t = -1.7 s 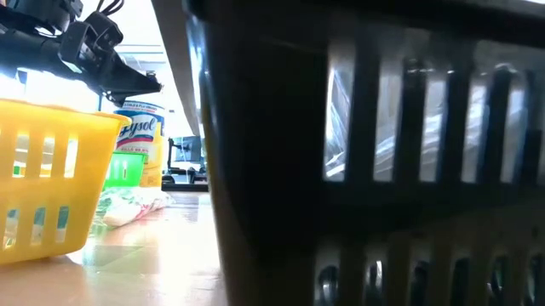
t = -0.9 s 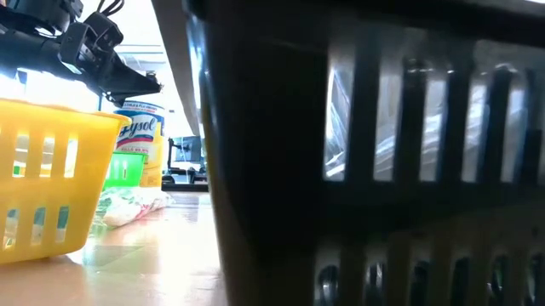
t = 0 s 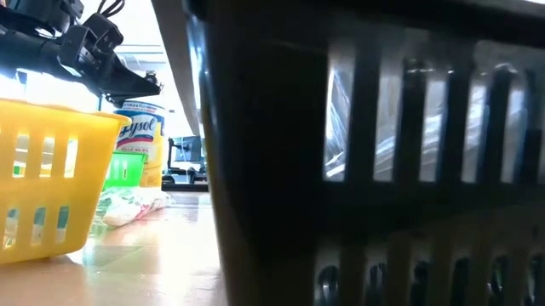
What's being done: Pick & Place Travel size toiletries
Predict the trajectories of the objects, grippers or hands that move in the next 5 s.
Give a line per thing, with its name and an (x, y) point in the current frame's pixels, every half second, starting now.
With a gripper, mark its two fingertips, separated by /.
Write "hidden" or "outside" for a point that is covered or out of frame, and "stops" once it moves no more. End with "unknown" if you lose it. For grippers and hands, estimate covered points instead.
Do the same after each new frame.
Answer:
clear bag of teal and white toiletries: hidden hidden hidden hidden hidden hidden hidden hidden hidden (48, 58) (18, 19)
robot's left gripper: (161, 90)/(161, 90) (169, 59)/(167, 58) (215, 50)/(208, 36) (244, 55)/(238, 38) (252, 24)/outside (269, 24)/outside (261, 9)/(259, 6) (249, 37)/(248, 36) (194, 42)/(193, 42) (90, 41)/(87, 40) outside
robot's right gripper: (335, 186)/(335, 186) (290, 46)/(290, 47) outside/(280, 0) (250, 5)/(250, 6) outside outside outside outside/(233, 3) outside/(241, 13) (299, 38)/(298, 42) (312, 53)/(312, 53)

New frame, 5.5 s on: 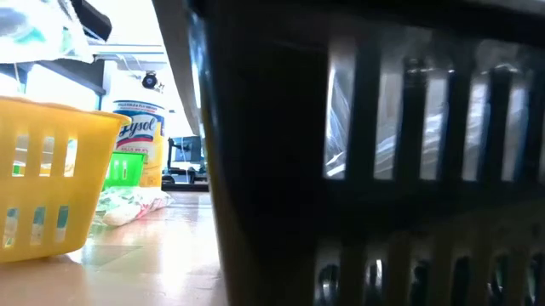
clear bag of teal and white toiletries: (30, 31) (26, 103) (30, 158) stops
robot's left gripper: outside outside outside outside outside outside (190, 42)/(190, 42) (177, 72)/(177, 72) (171, 70)/(171, 70) (170, 74)/(170, 74) (173, 71)/(173, 71)
robot's right gripper: (312, 57)/(312, 57) (312, 56)/(312, 57) (312, 56)/(312, 56) (312, 57)/(312, 57) (339, 30)/(339, 30) (369, 34)/(369, 35) (370, 45)/(370, 46) (363, 61)/(363, 61) (353, 79)/(353, 79) stops

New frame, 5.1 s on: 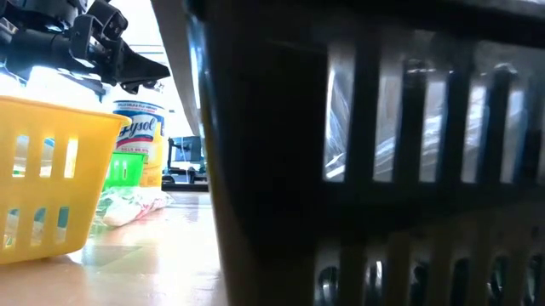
robot's right gripper: (352, 77)/(352, 77) (354, 93)/(354, 93) (365, 115)/(365, 116) (425, 147)/(392, 148) (465, 150)/(422, 151) (513, 260)/(468, 246) (487, 254)/(453, 240) (475, 245)/(474, 245) (401, 119)/(401, 119) outside outside

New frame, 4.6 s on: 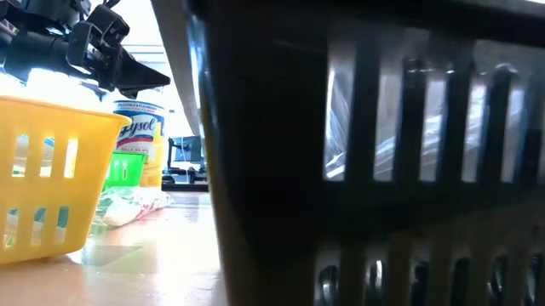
robot's right gripper: outside outside outside (389, 52)/(389, 52) outside/(444, 10) outside outside/(474, 28) (337, 50)/(323, 64) (293, 163)/(270, 169) (327, 201)/(306, 206) (317, 237)/(301, 239)

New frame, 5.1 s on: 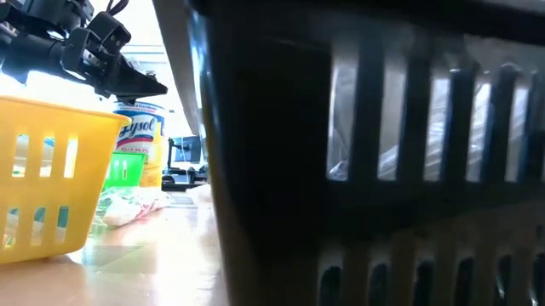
black plastic basket: (372, 151) (374, 151) (374, 151) (374, 151) (377, 151) (385, 152) stops
robot's right gripper: (314, 234)/(299, 236) (292, 226)/(291, 226) (312, 37)/(312, 37) outside outside outside outside/(486, 46) outside (358, 67)/(357, 67) (339, 114)/(339, 114) (337, 131)/(337, 132)

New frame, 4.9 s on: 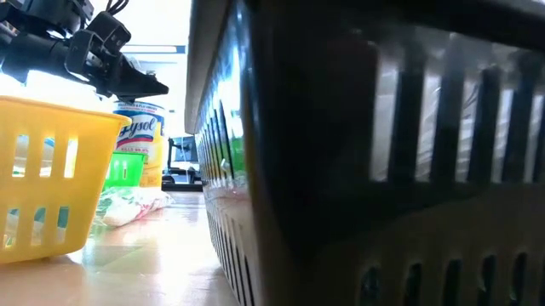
robot's left gripper: (169, 89)/(169, 89) (170, 88)/(170, 88) (170, 89)/(170, 89) (168, 93)/(168, 93) (166, 97)/(166, 97) (163, 105)/(163, 105) (157, 117)/(157, 117) (157, 117)/(157, 117) (157, 117)/(157, 117) (155, 121)/(155, 121) (154, 121)/(154, 121)
robot's right gripper: (337, 131)/(336, 131) (339, 140)/(339, 140) (356, 138)/(356, 138) (346, 206)/(346, 206) (430, 284)/(430, 284) (389, 162)/(389, 162) outside outside/(535, 223) outside outside outside

